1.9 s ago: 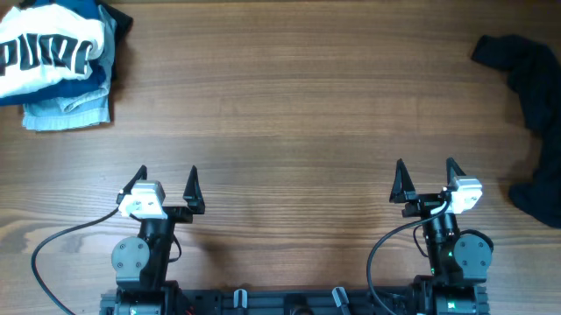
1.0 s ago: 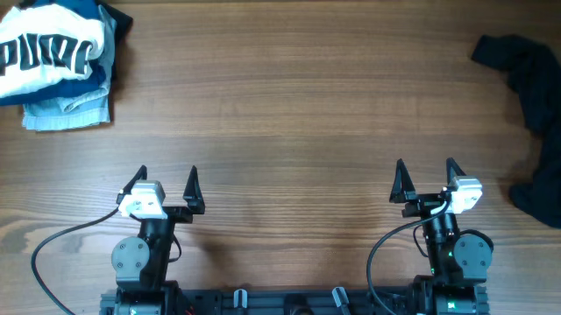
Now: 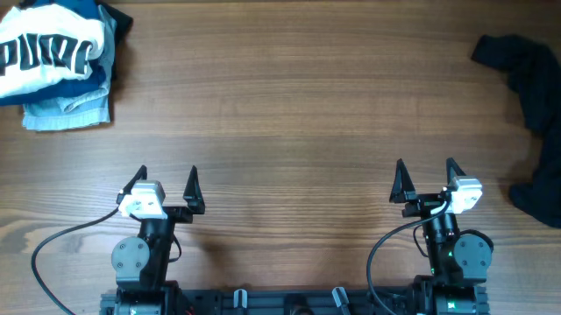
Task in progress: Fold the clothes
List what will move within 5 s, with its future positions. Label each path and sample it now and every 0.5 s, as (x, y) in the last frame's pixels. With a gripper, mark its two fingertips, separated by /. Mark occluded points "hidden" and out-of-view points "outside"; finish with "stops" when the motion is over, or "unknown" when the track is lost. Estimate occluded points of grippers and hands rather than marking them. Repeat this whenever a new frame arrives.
black t-shirt: (538, 123) (538, 123) (538, 123) (538, 123) (538, 123) (538, 123) (538, 123) (538, 123) (439, 108) (334, 97) (322, 96)
robot's left gripper: (146, 166)/(193, 167) (150, 165)/(197, 168) (174, 165)/(216, 177) (169, 143)/(210, 145) (164, 79)/(207, 69) (167, 81)/(208, 71) (167, 81)/(208, 71) (167, 82)/(208, 71) (160, 52)/(202, 43) (123, 67)/(164, 50) (221, 114)/(263, 120)
robot's right gripper: (402, 161)/(447, 159) (402, 161)/(447, 159) (406, 158)/(448, 157) (419, 111)/(468, 112) (411, 30)/(459, 32) (505, 72)/(542, 93) (533, 90)/outside (535, 106)/(535, 106) (444, 43)/(445, 43) (303, 60)/(327, 58) (381, 71)/(419, 83)

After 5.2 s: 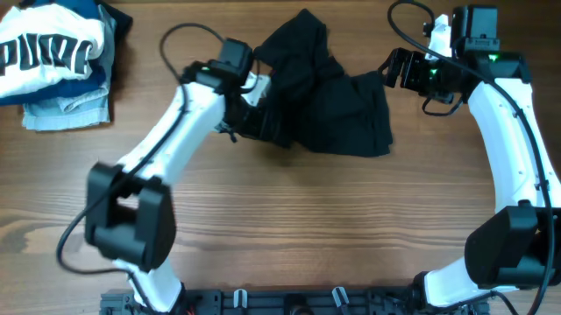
black t-shirt: (322, 96) (322, 96) (322, 96) (314, 101) (286, 120) (285, 122) (293, 115) (307, 101) (318, 92) (292, 85) (292, 111)
robot's left gripper: (239, 128)/(277, 135) (263, 124)/(294, 132) (274, 130)/(289, 133) (260, 123)/(260, 123) (233, 82)/(233, 82) (231, 82)/(231, 82) (231, 83)/(231, 83) (218, 79)/(218, 79) (218, 80)/(218, 80) (184, 45)/(184, 45) (186, 59)/(186, 59)
robot's right gripper: (380, 72)/(417, 83) (380, 68)/(418, 79) (381, 66)/(418, 76) (375, 85)/(410, 94) (367, 111)/(391, 116) (317, 136)/(337, 135) (326, 140)/(327, 140) (414, 108)/(415, 108) (450, 86)/(450, 86) (478, 66)/(479, 66) (465, 101)/(466, 101)

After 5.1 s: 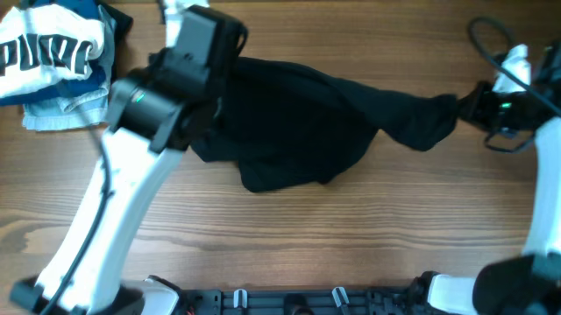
black t-shirt: (294, 118) (294, 131) (292, 132) (289, 132) (291, 130) (301, 122) (305, 113) (304, 128) stops
robot's left gripper: (193, 61)/(193, 61) (218, 81)/(219, 81) (229, 80)/(229, 80) (225, 79)/(225, 79) (225, 79)/(225, 79) (212, 69)/(212, 69) (198, 64)/(198, 64) (209, 84)/(209, 84) (215, 87)/(215, 87) stops
robot's right gripper: (451, 110)/(451, 111) (424, 140)/(424, 141) (390, 119)/(411, 127) (364, 159)/(386, 168) (373, 154)/(374, 154) (437, 73)/(437, 73) (444, 117)/(445, 118) (424, 131)/(424, 131) (407, 98)/(426, 107) (391, 102)/(407, 105) (380, 107)/(393, 109)

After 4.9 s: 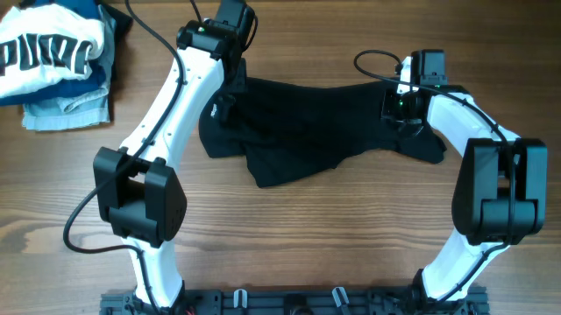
black t-shirt: (307, 125) (307, 125) (304, 101) (292, 104) (123, 199) (254, 92) (309, 96) (296, 102) (294, 103) (316, 89) (350, 74)
robot's left gripper: (216, 86)/(217, 86) (216, 86)/(216, 86) (192, 46)/(192, 46) (125, 36)/(125, 36) (127, 103)/(127, 103) outside (284, 3)/(284, 3) (274, 17)/(274, 17) (266, 22)/(266, 22) (264, 28)/(264, 28) (268, 43)/(268, 43)
robot's right gripper: (381, 107)/(395, 109) (387, 106)/(387, 106) (454, 55)/(455, 55) (513, 84)/(513, 85) (521, 113)/(521, 113) (478, 74)/(479, 75) (462, 81)/(469, 82) (375, 114)/(388, 112) (318, 137)/(344, 130) (344, 110)/(344, 110) (369, 83)/(400, 89)

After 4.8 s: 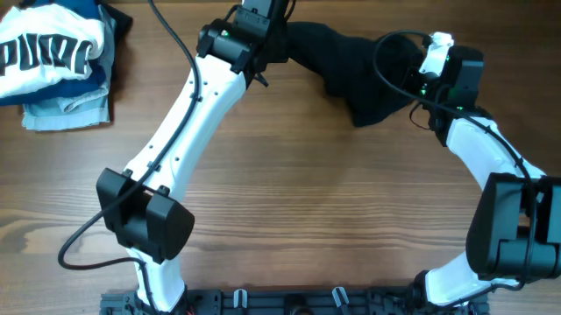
black t-shirt: (351, 68) (349, 79) (349, 79) (349, 79) (349, 79) (349, 80) (335, 70) (316, 80) (298, 89) (320, 171) (319, 151)
robot's left gripper: (264, 39)/(264, 39) (269, 42)/(269, 42) (269, 41)/(269, 41) (269, 41)/(269, 41) (269, 41)/(269, 41) (269, 41)/(269, 41) (230, 22)/(230, 22) (193, 30)/(193, 30) (130, 46)/(130, 46) (162, 85)/(162, 85) (224, 59)/(224, 59)
robot's right gripper: (389, 65)/(403, 66) (359, 114)/(388, 119) (346, 123)/(374, 125) (355, 127)/(372, 130) (352, 132)/(374, 135) (356, 132)/(362, 133) (396, 106)/(397, 106) (454, 88)/(454, 88) (548, 81)/(549, 81) (537, 122)/(537, 123) (465, 90)/(466, 90)

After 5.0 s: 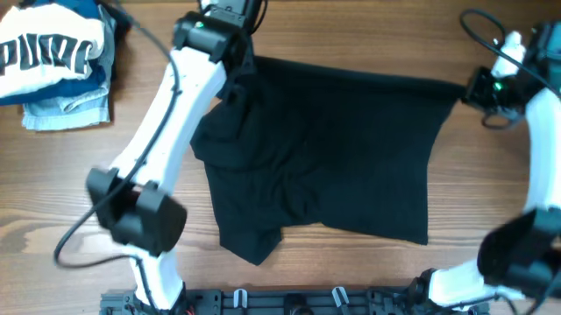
black t-shirt: (319, 151) (316, 126) (313, 131) (310, 131) (309, 132) (305, 134) stops
robot's left gripper: (224, 59)/(224, 59) (238, 20)/(246, 18) (187, 53)/(227, 50) (179, 92)/(195, 88) (186, 122)/(195, 119) (166, 147)/(181, 138) (178, 56)/(215, 50) (216, 51)/(245, 63) (219, 61)/(238, 69) (225, 66)/(235, 70) (220, 61)/(225, 63)
robot's right gripper: (465, 90)/(466, 90) (429, 65)/(430, 65) (413, 62)/(444, 74) (411, 69)/(443, 80) (411, 70)/(443, 82) (410, 72)/(442, 84) (404, 71)/(437, 79) (402, 72)/(436, 80) (402, 71)/(436, 79) stops

